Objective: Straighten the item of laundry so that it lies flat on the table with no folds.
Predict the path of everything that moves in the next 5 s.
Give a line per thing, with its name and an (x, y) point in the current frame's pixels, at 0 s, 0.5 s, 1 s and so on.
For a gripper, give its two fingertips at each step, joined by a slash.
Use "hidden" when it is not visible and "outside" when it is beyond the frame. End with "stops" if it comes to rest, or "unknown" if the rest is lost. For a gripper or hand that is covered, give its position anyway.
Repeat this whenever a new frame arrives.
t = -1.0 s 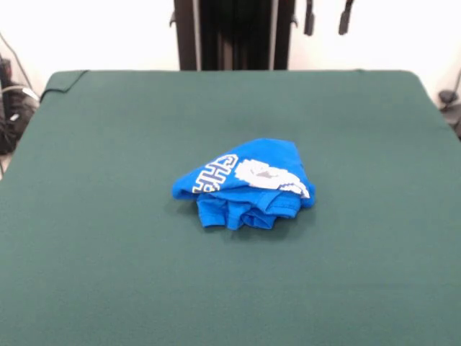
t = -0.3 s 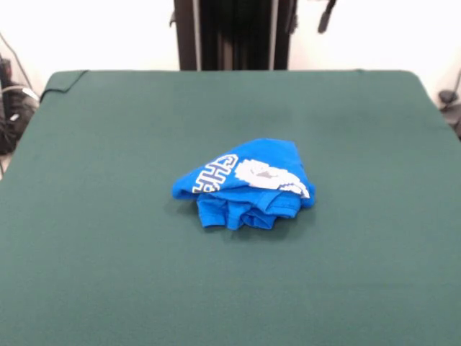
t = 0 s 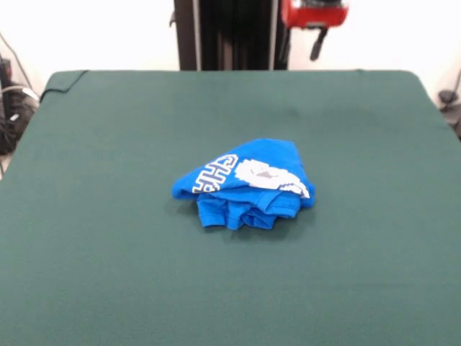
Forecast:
gripper: (311, 56)/(290, 56) (303, 97)/(283, 97) (301, 108)/(281, 109) (301, 128)/(281, 128) (310, 151)/(287, 150) (306, 141)/(283, 141) (295, 144)/(272, 144) (284, 150)/(259, 149) (288, 140)/(261, 137) (272, 134)/(244, 131) (267, 137)/(239, 134)

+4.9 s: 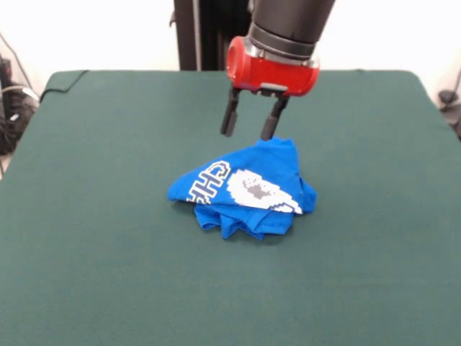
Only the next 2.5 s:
gripper: (265, 138)/(237, 135) (287, 131)/(260, 129) (311, 127)/(285, 126) (302, 144)/(276, 142) (302, 152)/(277, 151) (308, 176)/(284, 176)

